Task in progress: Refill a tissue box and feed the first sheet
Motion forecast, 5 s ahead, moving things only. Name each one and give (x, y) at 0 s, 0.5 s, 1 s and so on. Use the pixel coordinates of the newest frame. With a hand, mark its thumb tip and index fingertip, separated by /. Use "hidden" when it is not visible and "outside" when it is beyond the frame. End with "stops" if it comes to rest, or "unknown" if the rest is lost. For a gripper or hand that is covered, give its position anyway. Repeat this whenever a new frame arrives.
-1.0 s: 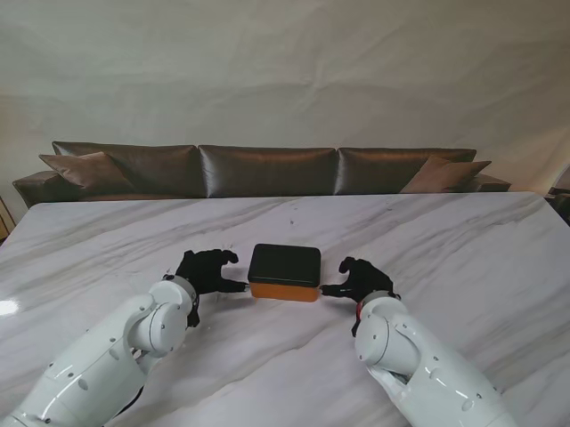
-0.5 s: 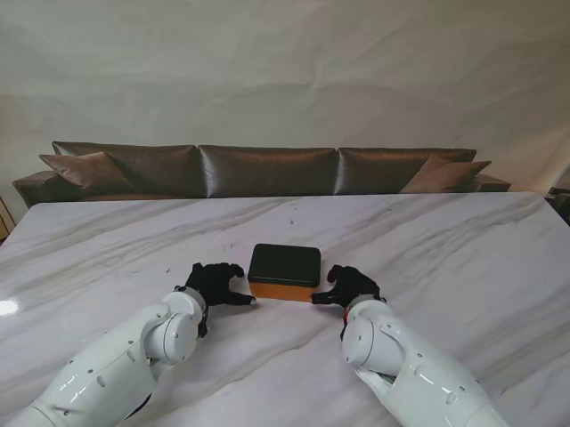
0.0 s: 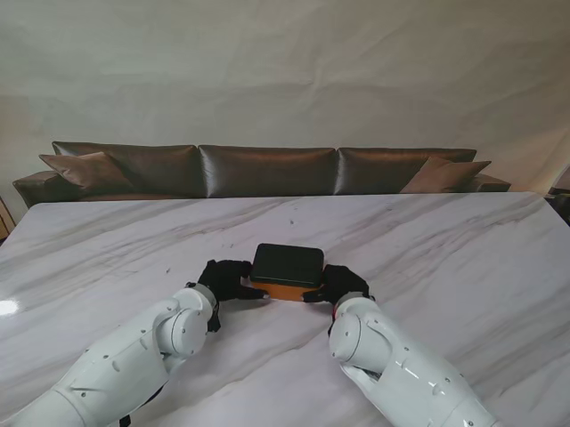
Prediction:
orange tissue box with black base: (287, 272) (289, 272) (287, 269) (283, 271) (282, 272) (283, 268) (283, 269) (283, 273) (282, 277) (277, 283) (280, 285)
left robot hand: (268, 296)/(253, 270) (273, 281)/(255, 264) (273, 270)/(254, 257) (265, 260)/(248, 259) (254, 255)/(243, 262) (247, 269)/(239, 263) (249, 284)/(238, 263) (256, 277)/(242, 262) (263, 270)/(247, 262) (260, 268)/(244, 265) (246, 278)/(236, 271)
right robot hand: (302, 297)/(322, 276) (305, 291)/(324, 273) (304, 281)/(325, 267) (302, 275)/(321, 268) (303, 269)/(322, 267) (309, 274)/(327, 269) (311, 287)/(328, 274) (305, 283)/(324, 273) (300, 279)/(320, 272) (298, 277)/(318, 272) (304, 270)/(325, 271)

